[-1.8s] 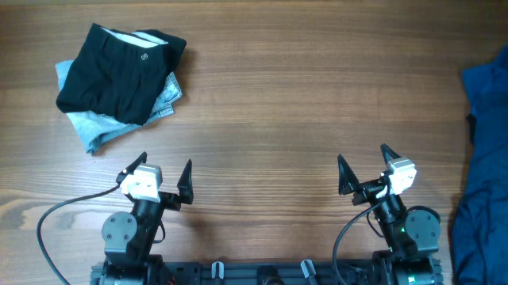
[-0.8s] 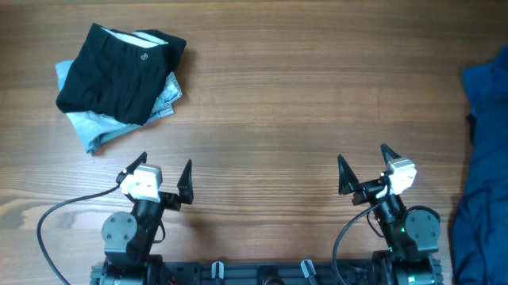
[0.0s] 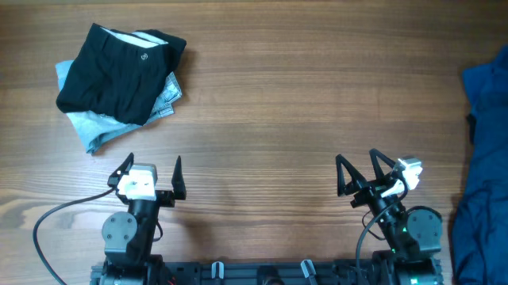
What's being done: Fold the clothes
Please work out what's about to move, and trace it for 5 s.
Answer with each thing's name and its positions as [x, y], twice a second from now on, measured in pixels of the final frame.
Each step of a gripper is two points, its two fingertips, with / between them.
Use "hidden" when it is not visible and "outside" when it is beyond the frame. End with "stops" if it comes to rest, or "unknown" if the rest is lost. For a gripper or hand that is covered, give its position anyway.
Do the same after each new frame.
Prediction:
navy blue shorts: [489, 194] [489, 194] [489, 194] [489, 194] [486, 184] [431, 152] [351, 116] [347, 118] [339, 128] [331, 140] [329, 140]
robot's left gripper: [132, 154]/[176, 157] [153, 150]/[193, 160] [147, 94]/[190, 90] [158, 99]/[198, 94] [159, 103]/[199, 98] [159, 100]/[199, 95] [157, 95]/[198, 91] [189, 102]/[225, 99] [185, 101]/[222, 98] [213, 96]/[241, 88] [246, 97]/[247, 97]
robot's right gripper: [339, 157]/[370, 150] [330, 113]/[365, 120] [440, 49]/[476, 72] [466, 96]/[489, 118] [481, 116]/[481, 117] [406, 43]/[406, 43] [288, 64]/[312, 63] [358, 101]/[359, 101] [304, 142]/[304, 142] [308, 137]/[319, 138] [322, 98]/[347, 99]

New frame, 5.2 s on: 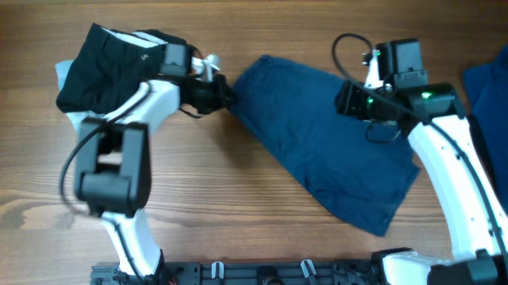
navy blue shorts: [329, 139] [275, 137] [299, 154] [296, 153] [305, 152] [253, 120] [138, 59] [124, 66] stops
robot's left gripper: [237, 95]/[237, 95] [240, 100]/[240, 100] [316, 144]/[336, 167] [228, 123]/[267, 125] [233, 157]/[266, 147] [268, 151]/[268, 151] [86, 56]/[87, 56] [65, 92]/[97, 77] [161, 103]/[206, 110] stops
robot's right gripper: [339, 101]/[365, 107] [310, 120]/[311, 120] [360, 115]/[364, 118] [309, 124]/[315, 126] [324, 149]/[327, 149] [328, 143]/[330, 144] [330, 111]/[333, 112] [322, 98]/[337, 101] [334, 82]/[377, 76] [334, 85]/[375, 87] [367, 157]/[423, 130]

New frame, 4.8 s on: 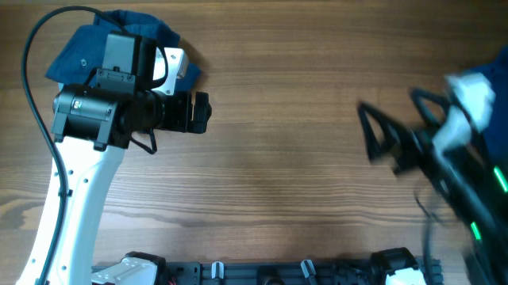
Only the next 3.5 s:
robot's left gripper: [163, 104]/[209, 111] [162, 104]/[208, 111] [162, 104]/[208, 111] [162, 104]/[208, 111] [149, 61]/[201, 75] [157, 151]/[199, 163] [160, 157]/[201, 169] [160, 157]/[201, 169]
robot's right gripper: [363, 108]/[413, 92] [342, 164]/[387, 141] [330, 166]/[369, 147] stops

